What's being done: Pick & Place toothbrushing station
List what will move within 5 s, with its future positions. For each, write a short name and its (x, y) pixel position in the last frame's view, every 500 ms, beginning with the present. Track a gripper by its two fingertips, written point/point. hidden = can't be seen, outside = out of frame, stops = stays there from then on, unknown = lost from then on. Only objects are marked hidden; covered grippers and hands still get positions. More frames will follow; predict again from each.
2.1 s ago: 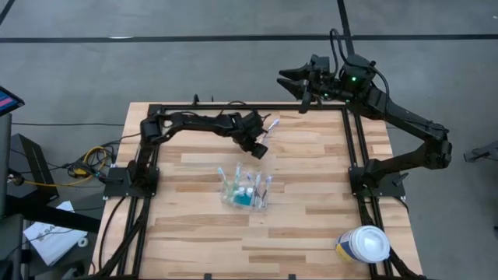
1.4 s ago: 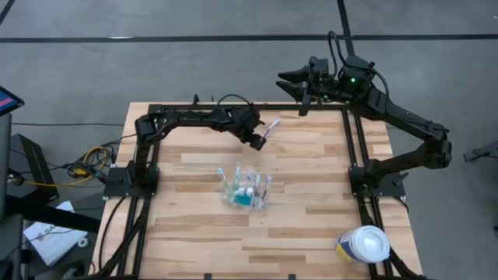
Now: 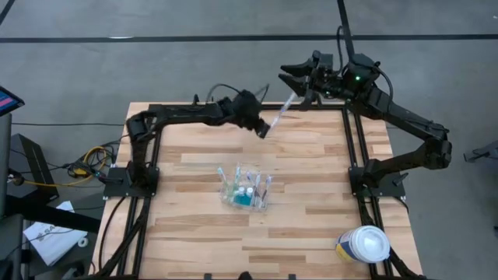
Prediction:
wrapped purple toothbrush: (282, 111) (261, 29) (268, 40) (276, 52) (277, 53) (281, 54) (292, 58) (296, 75) (270, 141) (269, 180) (266, 194)
robot's left gripper: (269, 128)/(269, 128) (260, 67)/(260, 67) (266, 80)/(266, 80) (269, 86)/(269, 86) (269, 85)/(269, 85) (268, 85)/(268, 85) (266, 82)/(266, 84) (246, 67)/(249, 72) (248, 72)/(249, 76) (240, 74)/(240, 78) (245, 98)/(245, 103)
robot's right gripper: (278, 75)/(280, 69) (290, 51)/(292, 45) (276, 51)/(277, 45) (272, 48)/(272, 42) (277, 43)/(278, 37) (277, 44)/(277, 43) (281, 39)/(281, 39) (304, 62)/(304, 62) (270, 125)/(270, 125) (270, 167)/(270, 167) (267, 187)/(267, 187)

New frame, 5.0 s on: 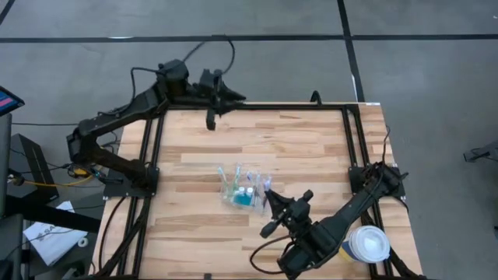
robot's left gripper: (245, 98)/(245, 103) (241, 112)/(240, 117) (238, 116)/(238, 121) (240, 123)/(240, 128) (240, 124)/(240, 129) (240, 125)/(240, 130) (240, 124)/(240, 129) (240, 124)/(240, 129) (216, 108)/(215, 114) (160, 114)/(157, 120) (122, 116)/(121, 122)
robot's right gripper: (267, 187)/(267, 187) (270, 182)/(270, 182) (272, 177)/(272, 177) (271, 178)/(271, 178) (267, 179)/(267, 179) (270, 180)/(270, 180) (263, 187)/(264, 187) (248, 194)/(258, 187) (264, 167)/(274, 158) (293, 144)/(300, 132) (355, 149)/(353, 132)

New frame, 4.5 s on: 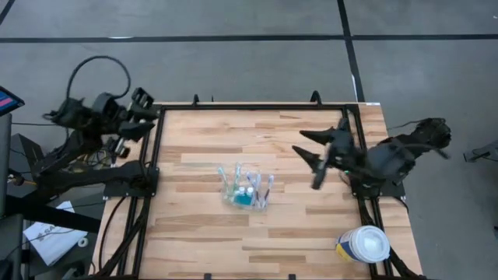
robot's left gripper: (160, 114)/(157, 120) (122, 116)/(121, 122) (122, 120)/(122, 125) (137, 119)/(138, 123) (172, 124)/(172, 128) (186, 130)/(186, 133) (193, 134)/(194, 137) (194, 135)/(194, 138) (197, 139)/(198, 141) (200, 142)/(201, 145) (200, 142)/(201, 145)
robot's right gripper: (293, 144)/(300, 132) (355, 149)/(353, 132) (387, 118)/(380, 106) (393, 119)/(387, 107) (409, 125)/(408, 114) (339, 137)/(341, 128) (316, 147)/(319, 139) (312, 159)/(312, 150) stops

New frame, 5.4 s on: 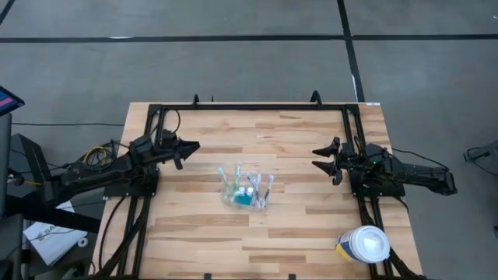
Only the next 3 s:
robot's left gripper: (200, 143)/(201, 146) (191, 143)/(190, 147) (190, 154)/(188, 158) stops

